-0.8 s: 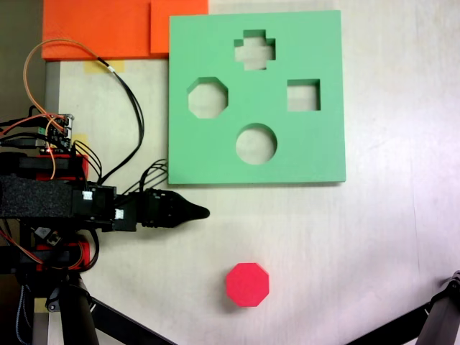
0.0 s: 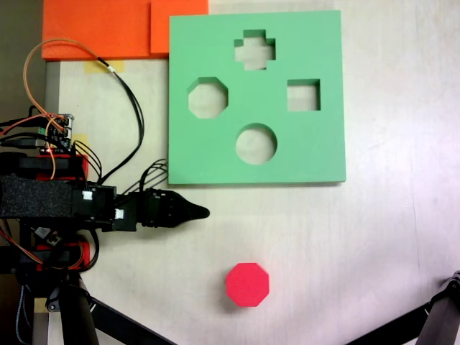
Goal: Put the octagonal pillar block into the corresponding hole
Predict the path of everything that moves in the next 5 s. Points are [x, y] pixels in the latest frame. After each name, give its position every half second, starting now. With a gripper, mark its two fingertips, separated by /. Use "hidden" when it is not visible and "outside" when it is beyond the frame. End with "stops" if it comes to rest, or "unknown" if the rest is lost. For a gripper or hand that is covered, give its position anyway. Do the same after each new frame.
red octagonal pillar block: [247, 285] [247, 285] [247, 285] [247, 285] [247, 285] [247, 285] [240, 278] [233, 255] [219, 171] [209, 112] [206, 91]
black robot gripper: [208, 213]/[207, 213] [196, 244]/[197, 225] [184, 276]/[187, 237] [216, 304]/[221, 254] [240, 318]/[244, 262] [246, 312]/[248, 264] [238, 302]/[242, 258] [228, 276]/[233, 232] [211, 193]/[217, 149] [201, 133]/[207, 91] [198, 111]/[203, 70]

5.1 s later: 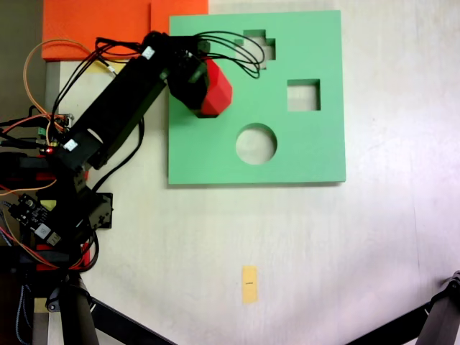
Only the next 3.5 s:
black robot gripper: [198, 106]/[203, 66] [194, 107]/[200, 66] [192, 108]/[199, 67] [194, 110]/[201, 69] [198, 116]/[204, 73] [202, 132]/[201, 81] [220, 160]/[196, 133] [232, 231]/[225, 230]

